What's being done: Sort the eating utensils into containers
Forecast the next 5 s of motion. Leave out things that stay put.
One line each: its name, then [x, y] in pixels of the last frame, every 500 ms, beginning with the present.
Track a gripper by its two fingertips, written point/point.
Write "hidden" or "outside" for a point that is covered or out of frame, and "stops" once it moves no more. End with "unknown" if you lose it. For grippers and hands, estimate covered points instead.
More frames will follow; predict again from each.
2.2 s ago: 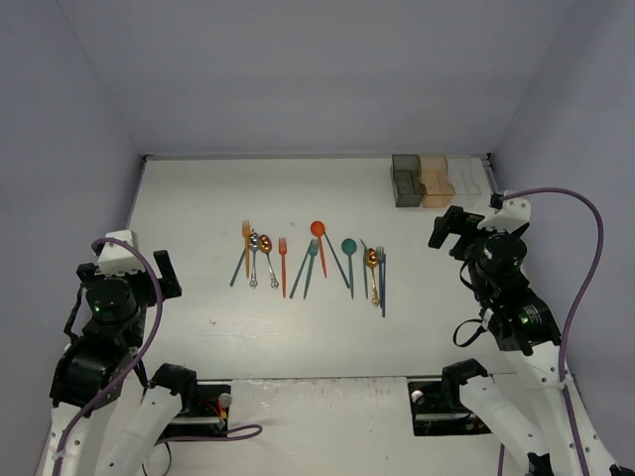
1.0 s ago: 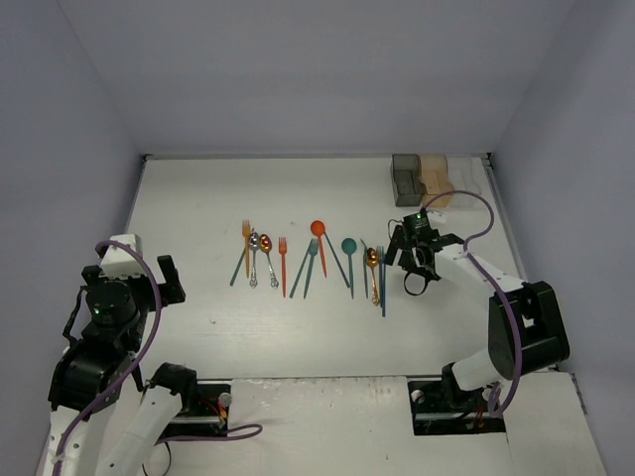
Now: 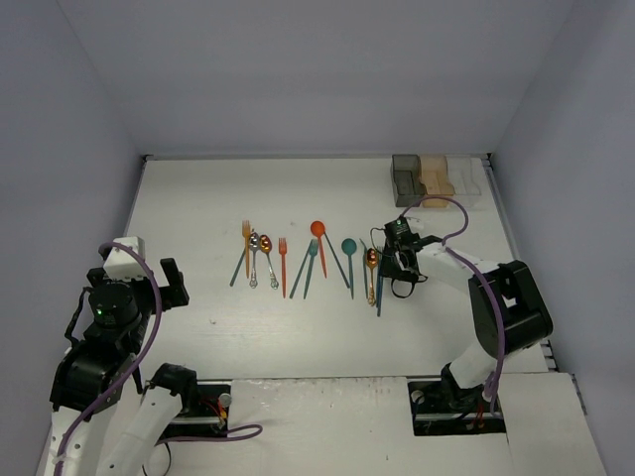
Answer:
dark blue chopstick: [381, 285] [381, 285] [381, 285] [381, 285] [381, 285] [381, 284] [382, 284] [382, 284] [381, 285] [387, 268] [403, 217]
robot's left gripper: [135, 279]/[181, 273] [136, 279]/[182, 273] [137, 279]/[182, 272] [137, 279]/[182, 272] [138, 279]/[183, 273] [138, 279]/[184, 273] [139, 279]/[184, 273] [138, 279]/[184, 273] [141, 277]/[186, 271] [144, 274]/[189, 269] [144, 267]/[190, 262]
robot's right gripper: [386, 275]/[398, 278] [385, 267]/[398, 270] [381, 270]/[394, 273] [379, 271]/[391, 274] [382, 265]/[395, 269] [383, 273]/[395, 276] [382, 273]/[394, 276] [375, 283]/[385, 286] [373, 293]/[380, 296] [376, 298]/[379, 299] [399, 257]/[402, 258]

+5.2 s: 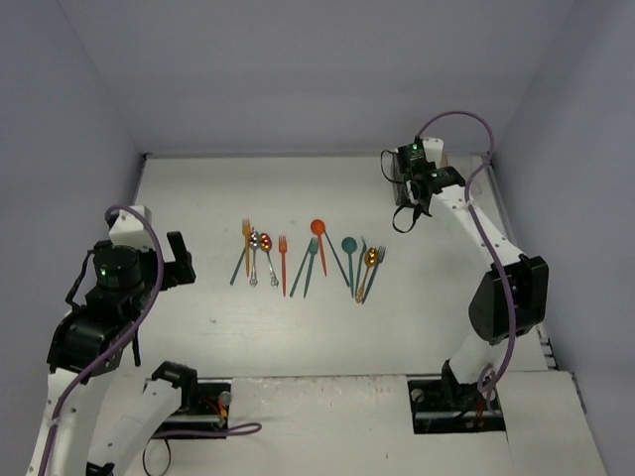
dark blue chopstick: [411, 192] [439, 174] [470, 179] [468, 186] [466, 185] hidden hidden [463, 183] stops
robot's left gripper: [144, 261]/[190, 255] [151, 265]/[196, 263] [166, 258]/[209, 257] [169, 255]/[212, 254] [169, 256]/[212, 254] [169, 256]/[212, 254] [170, 256]/[213, 254] [172, 258]/[214, 257] [171, 264]/[213, 263] stops
robot's right gripper: [417, 204]/[420, 205] [442, 179]/[444, 178] [474, 184]/[477, 183] [470, 195]/[473, 194] [469, 192]/[471, 191] [464, 191]/[473, 188] [443, 175]/[465, 170] [363, 225]/[385, 219] [341, 270]/[353, 265] [338, 275]/[347, 271] [340, 277]/[344, 276]

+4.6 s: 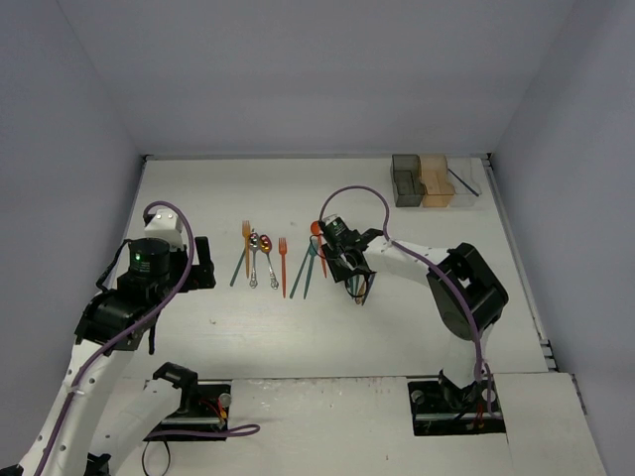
dark blue chopstick: [337, 260] [335, 261] hidden hidden hidden [465, 183] [464, 184] [459, 183] stops
robot's left gripper: [169, 267]/[212, 265] [168, 268]/[211, 267] [168, 267]/[210, 266] [169, 261]/[212, 261] [173, 260]/[216, 262] [176, 261]/[218, 264] [177, 263]/[219, 266] [177, 265]/[219, 267] [179, 265]/[220, 267] [184, 269]/[224, 266] [198, 281]/[236, 278]
robot's right gripper: [338, 277]/[347, 273] [340, 277]/[343, 276] [354, 238]/[357, 237] [457, 189]/[460, 189] [466, 189]/[469, 189] [468, 195]/[470, 195] [468, 198]/[472, 198] [467, 199]/[472, 197] [441, 172]/[460, 169] [362, 215]/[385, 213] [347, 267]/[369, 265]

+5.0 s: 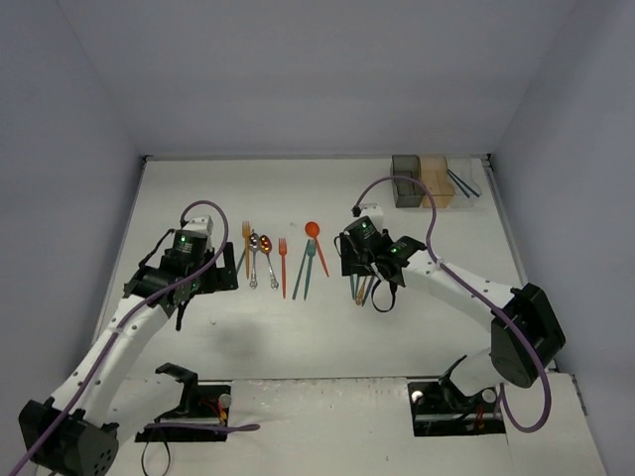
teal chopstick: [302, 270] [302, 270] [302, 270] [302, 269] [303, 267] [318, 210] [333, 194] [336, 195] [343, 194] hidden hidden
robot's left gripper: [197, 281]/[234, 278] [247, 281]/[275, 284] [284, 282]/[301, 286] [293, 280]/[303, 283] [301, 278]/[304, 279] [321, 225]/[324, 224] [339, 208]/[341, 206] [341, 212]/[343, 210] [308, 230]/[329, 218] [217, 234]/[246, 230] [203, 258]/[233, 261]
robot's right gripper: [347, 266]/[369, 264] [355, 269]/[378, 268] [370, 264]/[393, 264] [374, 265]/[397, 266] [372, 268]/[394, 268] [339, 241]/[362, 237] [329, 233]/[349, 228] [341, 228]/[344, 227] [363, 222]/[367, 222] [441, 204]/[445, 204] [470, 203]/[473, 203]

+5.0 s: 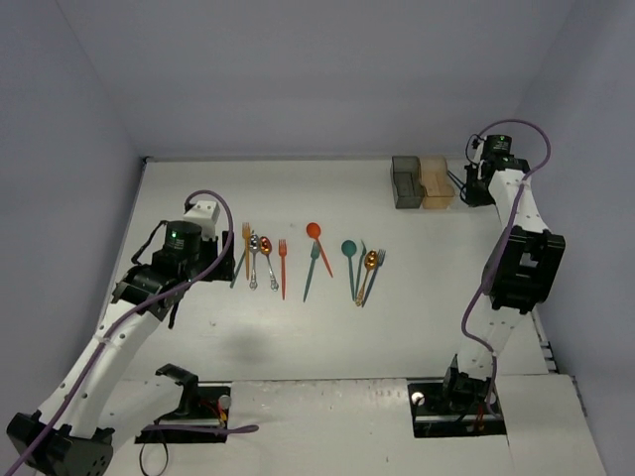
teal chopstick: [242, 258] [242, 258] [242, 258] [242, 258] [242, 258] [241, 257] [237, 256] [235, 261] [247, 235] [302, 195] [315, 187]
light orange plastic fork: [246, 248] [246, 248] [246, 248] [246, 248] [246, 248] [246, 248] [246, 248] hidden hidden hidden [209, 239]
robot's left gripper: [203, 258]/[233, 261] [203, 267]/[232, 271] [203, 267]/[232, 272] [204, 270]/[233, 274] [212, 276]/[235, 278] [225, 268]/[243, 270] [234, 263]/[238, 263] [234, 265]/[236, 265] [247, 251]/[249, 251] [302, 211]/[305, 210] [323, 205]/[324, 204]
robot's right gripper: [470, 203]/[473, 203] [464, 205]/[467, 205] [465, 195]/[470, 195] [457, 193]/[471, 193] [426, 181]/[445, 180] [420, 209]/[440, 209] [418, 217]/[438, 215] [414, 218]/[435, 216] [396, 219]/[416, 217] [324, 231]/[345, 221] [312, 227]/[323, 222]

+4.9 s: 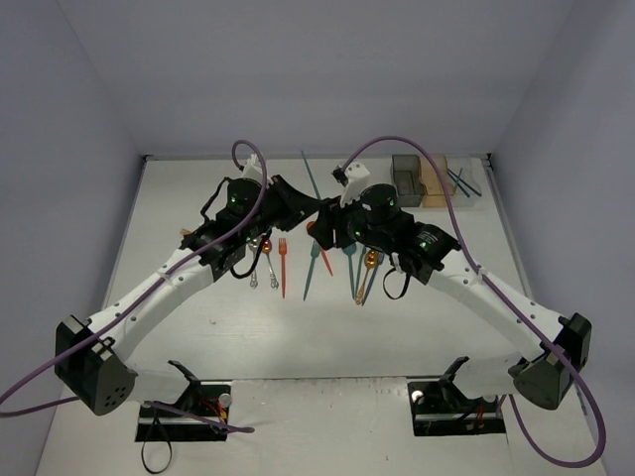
teal chopstick: [315, 187] [316, 186] hidden hidden hidden hidden [458, 180] hidden hidden hidden [458, 180]
robot's left gripper: [322, 205]/[323, 203] [316, 211]/[325, 204] [240, 232]/[270, 222] [202, 268]/[233, 266] [205, 266]/[237, 266] [205, 266]/[237, 266] [205, 268]/[236, 267] [197, 268]/[224, 253] [194, 251]/[213, 234] [198, 241]/[206, 233] [202, 240]/[204, 238]
robot's right gripper: [309, 229]/[324, 222] [328, 221]/[331, 220] [402, 211]/[406, 210] [460, 197]/[464, 197] [463, 199]/[467, 198] [464, 200]/[474, 198] [463, 182]/[480, 181] [427, 176]/[452, 177] [416, 204]/[448, 204] [404, 216]/[436, 213] [383, 226]/[413, 217]

